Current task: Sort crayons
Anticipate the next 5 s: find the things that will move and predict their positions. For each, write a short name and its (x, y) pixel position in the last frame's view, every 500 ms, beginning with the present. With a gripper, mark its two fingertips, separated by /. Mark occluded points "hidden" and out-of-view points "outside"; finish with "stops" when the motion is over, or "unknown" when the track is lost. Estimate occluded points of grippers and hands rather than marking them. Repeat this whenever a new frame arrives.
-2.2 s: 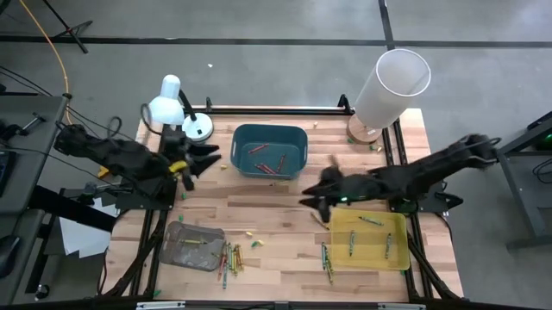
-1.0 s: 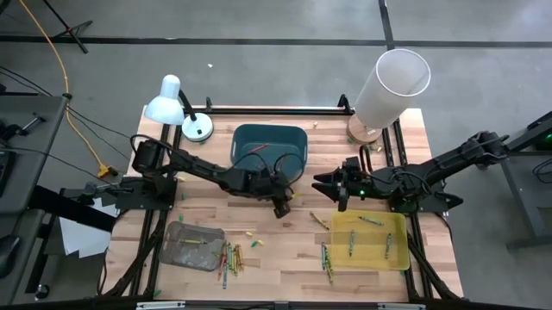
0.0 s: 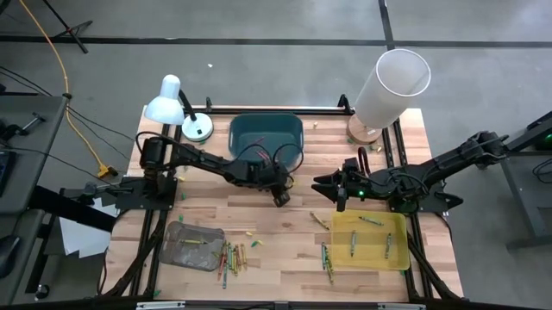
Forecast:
yellow crayon: (320, 221) (320, 221) (320, 221) (320, 221) (320, 221) (320, 221) (320, 221) (320, 221) (310, 220) (254, 221) (216, 229)
robot's left gripper: (283, 180)/(287, 188) (279, 191)/(280, 193) (266, 192)/(266, 192) (192, 231)/(192, 231) (191, 249)/(191, 249) (192, 242)/(193, 251) (198, 221)/(200, 232) (198, 218)/(201, 229) (197, 206)/(199, 216) (194, 164)/(197, 172) (195, 165)/(198, 173)
robot's right gripper: (312, 186)/(314, 180) (312, 186)/(314, 180) (312, 187)/(314, 181) (312, 187)/(314, 181) (312, 186)/(314, 180) (310, 206)/(312, 199) (311, 218)/(318, 210) (311, 219)/(317, 211) (300, 214)/(301, 214) (237, 203)/(237, 203) (204, 229)/(204, 229)

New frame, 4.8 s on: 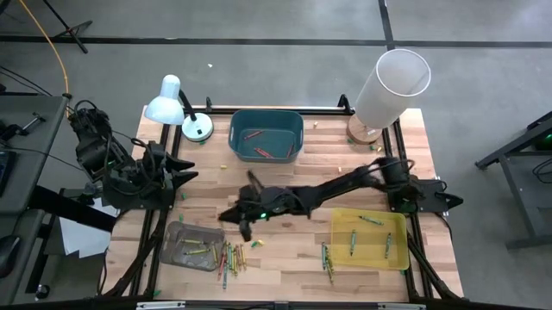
yellow crayon: (221, 221) (210, 240) (208, 255) stops
robot's right gripper: (219, 218)/(219, 218) (199, 235)/(199, 232) (217, 230)/(218, 216) (301, 233)/(308, 224) (317, 244)/(324, 239) (321, 248)/(329, 244) (319, 248)/(327, 244) (321, 246)/(328, 243) (321, 244)/(328, 242) (319, 245)/(325, 243) (319, 242)/(323, 240)

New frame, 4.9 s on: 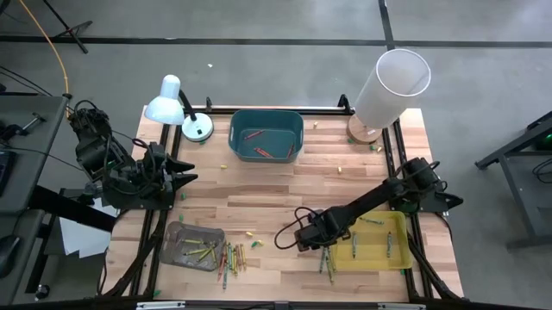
green crayon: (322, 260) (321, 260) hidden hidden hidden hidden hidden hidden hidden hidden (371, 225)
yellow crayon: (329, 260) (329, 260) hidden hidden hidden hidden hidden hidden (301, 226) hidden hidden
robot's right gripper: (319, 244)/(324, 242) (309, 237)/(312, 234) (320, 265)/(320, 259) (323, 266)/(322, 264) (318, 265)/(316, 262) (327, 269)/(318, 261) (322, 268)/(316, 262) (302, 237)/(302, 236) (350, 214)/(350, 214) (357, 226)/(360, 223) (303, 203)/(308, 192)

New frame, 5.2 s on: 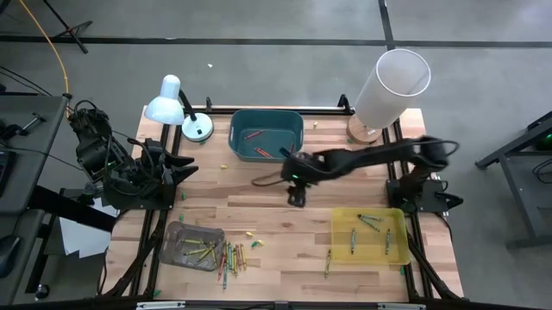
teal bin: (266, 136) (251, 126) stops
yellow crayon: hidden hidden hidden hidden hidden (192, 247) (185, 243) (179, 240) stops
robot's right gripper: (288, 191)/(290, 180) (288, 186)/(288, 175) (295, 197)/(295, 196) (236, 229)/(236, 229) (195, 243)/(195, 243) (211, 246)/(211, 234) (291, 239)/(293, 225) (324, 305)/(335, 302) (318, 282)/(329, 281) (323, 273)/(334, 274) (322, 273)/(325, 273)

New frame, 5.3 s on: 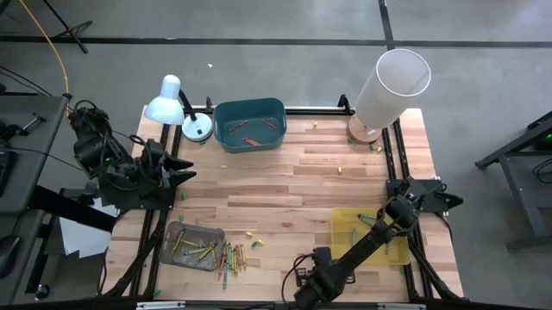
yellow crayon: hidden (304, 241) (312, 220) (295, 200) (282, 158) hidden (202, 243) stops
robot's left gripper: (194, 165)/(197, 173) (190, 157)/(192, 165) (191, 157)/(193, 164) (201, 159)/(204, 166) (225, 165)/(231, 172) (201, 132)/(206, 140) (188, 125)/(192, 132) (203, 135)/(207, 140) (223, 155)/(227, 161) (244, 233)/(247, 242) (245, 248)/(253, 254)
robot's right gripper: (323, 275)/(323, 275) (304, 254)/(304, 254) (321, 228)/(321, 228) (302, 218)/(302, 218) (282, 161)/(282, 161) (253, 184)/(253, 184) (209, 236)/(209, 236) (211, 251)/(211, 245) (261, 238)/(257, 226) (305, 241)/(302, 229) (315, 240)/(318, 231)

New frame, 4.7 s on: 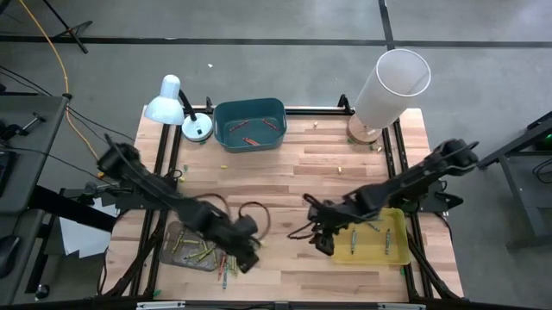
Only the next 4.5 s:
yellow crayon: (196, 254) (195, 255) (195, 255) (195, 256) hidden hidden hidden hidden hidden (184, 251)
yellow crayon: (235, 260) (235, 261) (235, 261) (234, 261) (227, 258) (219, 254) (217, 251) stops
robot's left gripper: (249, 253)/(254, 261) (245, 251)/(254, 255) (240, 255)/(250, 257) (248, 256)/(250, 257) (252, 247)/(252, 247) (191, 249)/(191, 249) (197, 253)/(197, 253) (185, 232)/(193, 236) (190, 197)/(193, 204) (188, 188)/(190, 196)
robot's right gripper: (310, 242)/(312, 232) (315, 240)/(318, 230) (314, 237)/(316, 226) (314, 237)/(316, 226) (314, 237)/(316, 226) (313, 234)/(315, 224) (298, 237)/(300, 227) (289, 245)/(291, 236) (256, 250)/(266, 243) (260, 259)/(271, 256)

